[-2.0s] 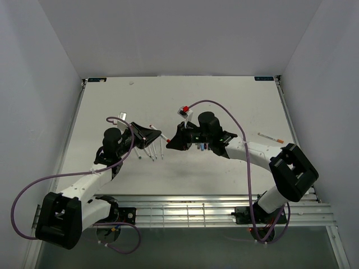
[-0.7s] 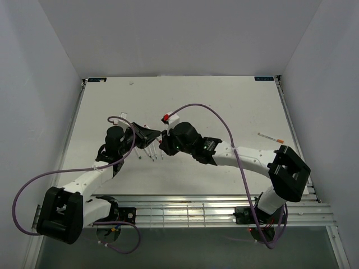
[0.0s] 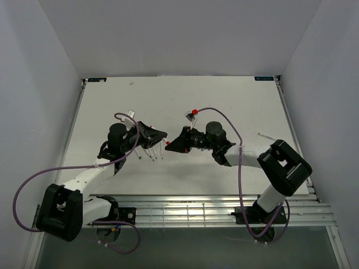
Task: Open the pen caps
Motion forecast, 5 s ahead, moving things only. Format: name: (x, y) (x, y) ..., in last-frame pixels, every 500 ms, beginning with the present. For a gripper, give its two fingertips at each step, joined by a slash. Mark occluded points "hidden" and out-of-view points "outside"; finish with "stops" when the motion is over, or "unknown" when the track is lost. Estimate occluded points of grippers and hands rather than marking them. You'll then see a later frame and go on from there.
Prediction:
white pen with red tip: (160, 134) (154, 128) (142, 130) hidden (134, 156) (133, 153) (135, 149) stops
red pen cap: (169, 143) hidden (203, 140) (216, 142) (216, 147) (215, 149) (211, 145) stops
robot's left gripper: (165, 134)/(166, 133) (159, 127)/(160, 126) (147, 131)/(149, 130) (133, 153)/(134, 152) (134, 157)/(135, 156) (133, 151)/(135, 150) (132, 150)/(137, 147) (133, 152)/(141, 147) (134, 149)/(145, 142) (139, 149)/(151, 142) (143, 151)/(156, 144)
robot's right gripper: (165, 148)/(165, 148) (184, 153)/(186, 153) (201, 144)/(202, 143) (214, 144)/(216, 144) (215, 148)/(216, 148) (213, 152)/(214, 152) (211, 145)/(215, 146) (213, 144)/(218, 145) (249, 109)/(257, 116) (270, 135)/(274, 144) (271, 137)/(275, 146)

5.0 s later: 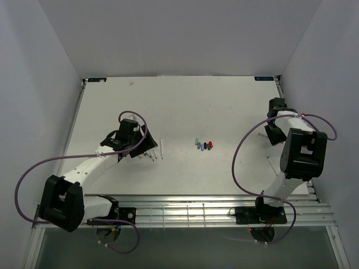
white pen with orange tip: (269, 137) (269, 137) (269, 137) (269, 137) (266, 137) (230, 142) (194, 149) (187, 150) (184, 142) (180, 140) (178, 140)
orange pen cap: (280, 141) (280, 141) (280, 141) (280, 140) hidden hidden (187, 138) (180, 138) (180, 129) (176, 128) (176, 128)
robot's left gripper: (143, 151)/(156, 145) (145, 153)/(158, 147) (145, 153)/(158, 147) (145, 153)/(158, 147) (145, 154)/(158, 148) (151, 143)/(163, 138) (168, 139)/(177, 134) (171, 142)/(179, 137) (175, 151)/(183, 149) (181, 150)/(186, 148) (184, 149)/(185, 149)
robot's right gripper: (271, 137)/(275, 145) (271, 134)/(275, 142) (270, 134)/(274, 142) (271, 137)/(273, 140) (269, 136)/(269, 137) (225, 122)/(226, 122) (189, 149)/(190, 149) (184, 145)/(185, 145) (182, 136)/(183, 136) (176, 137)/(176, 137) (175, 135)/(178, 136)

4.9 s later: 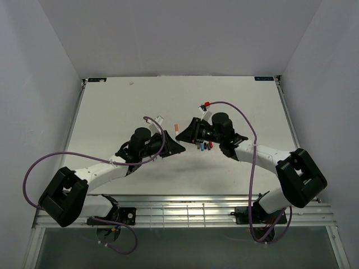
white pen with orange tip: (178, 140) (178, 142) (177, 142) (177, 139) (179, 139) (182, 141) (181, 145) (177, 150) hidden hidden hidden
orange pen cap: (176, 128) hidden hidden hidden hidden hidden (185, 118) hidden hidden (222, 145) (218, 147)
robot's left gripper: (184, 149)/(185, 149) (183, 151)/(184, 150) (183, 151)/(184, 150) (182, 148)/(183, 148) (182, 147)/(183, 147) (185, 149)/(186, 149) (184, 154)/(185, 154) (176, 155)/(178, 155) (139, 154)/(141, 153) (131, 157)/(132, 156) (132, 158)/(133, 156)
robot's right gripper: (175, 137)/(178, 138) (172, 129)/(174, 129) (172, 129)/(173, 129) (175, 125)/(176, 125) (183, 126)/(184, 126) (184, 126)/(185, 126) (182, 116)/(183, 116) (194, 104)/(196, 105) (219, 132)/(220, 133) (220, 143)/(222, 143) (217, 146)/(219, 146)

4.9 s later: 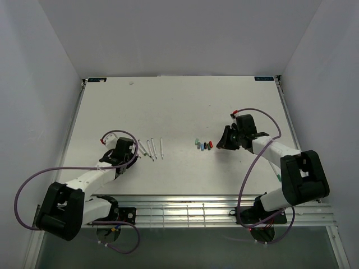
robot's left gripper: (131, 158)/(133, 157) (133, 156)/(138, 152) (134, 158)/(141, 151) (135, 161)/(143, 153) (138, 159)/(146, 152) (142, 160)/(150, 154) (142, 160)/(151, 153) (143, 159)/(152, 152) (145, 157)/(153, 151) stops
robot's right gripper: (218, 146)/(219, 146) (216, 146)/(217, 146) (215, 143)/(219, 144) (228, 123)/(242, 126) (268, 126)/(276, 143) (275, 149)/(273, 167) (278, 152)/(273, 170) (275, 153)/(272, 168) (271, 152)/(270, 161) (260, 145)/(262, 156) (248, 124)/(261, 135)

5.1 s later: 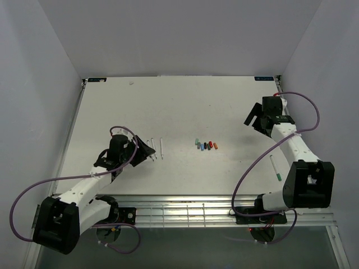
white pen with green tip: (275, 165) (275, 165) (275, 165) (275, 165) (275, 164) (266, 157) (237, 129) (210, 128) (201, 132) (192, 136) (188, 134)
green pen cap: (279, 177) (279, 177) (279, 177) (279, 177) (279, 176) (272, 169) (242, 141) (214, 140) (203, 145) (191, 150) (186, 147)
robot's left gripper: (146, 157)/(155, 151) (157, 159)/(164, 153) (164, 162)/(171, 157) (164, 163)/(171, 159) (164, 164)/(170, 160) (164, 164)/(170, 159) (163, 161)/(169, 158) (170, 148)/(176, 148) (172, 149)/(179, 149) (183, 150)/(190, 151) (188, 151)/(192, 152)
robot's right gripper: (250, 124)/(266, 132) (261, 130)/(280, 132) (269, 159)/(286, 156) (267, 167)/(283, 163) (270, 165)/(275, 164) (266, 158)/(267, 157) (238, 127)/(239, 126) (203, 125)/(204, 124) (199, 128)/(200, 127) (190, 134)/(191, 135) (187, 131)/(188, 132)

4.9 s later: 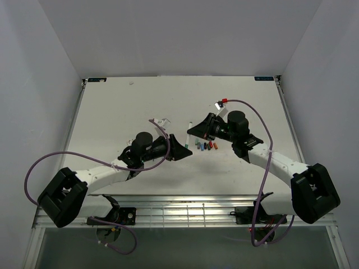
white pen with green tip: (188, 134) (188, 133) (188, 132) (187, 131) (183, 128) (183, 106) (199, 109) (223, 114) (225, 120) (224, 123) (222, 126)
green pen cap: (186, 147) (185, 146) (185, 146) (185, 145) (182, 148) (176, 164) (182, 155) (190, 149) hidden (195, 147) (197, 149)
robot's left gripper: (188, 151)/(192, 152) (190, 151)/(190, 151) (190, 150)/(190, 150) (190, 150)/(190, 150) (187, 150)/(187, 150) (179, 171)/(179, 171) (188, 156)/(188, 156) (191, 151)/(191, 151) (192, 149)/(193, 148) stops
robot's right gripper: (188, 131)/(188, 131) (183, 132)/(190, 135) (181, 134)/(189, 133) (180, 136)/(181, 136) (177, 134)/(177, 135) (178, 100)/(179, 100) (195, 110)/(197, 110) (218, 116)/(219, 116) (219, 121)/(220, 121) (218, 123)/(219, 124) (218, 125)/(219, 126)

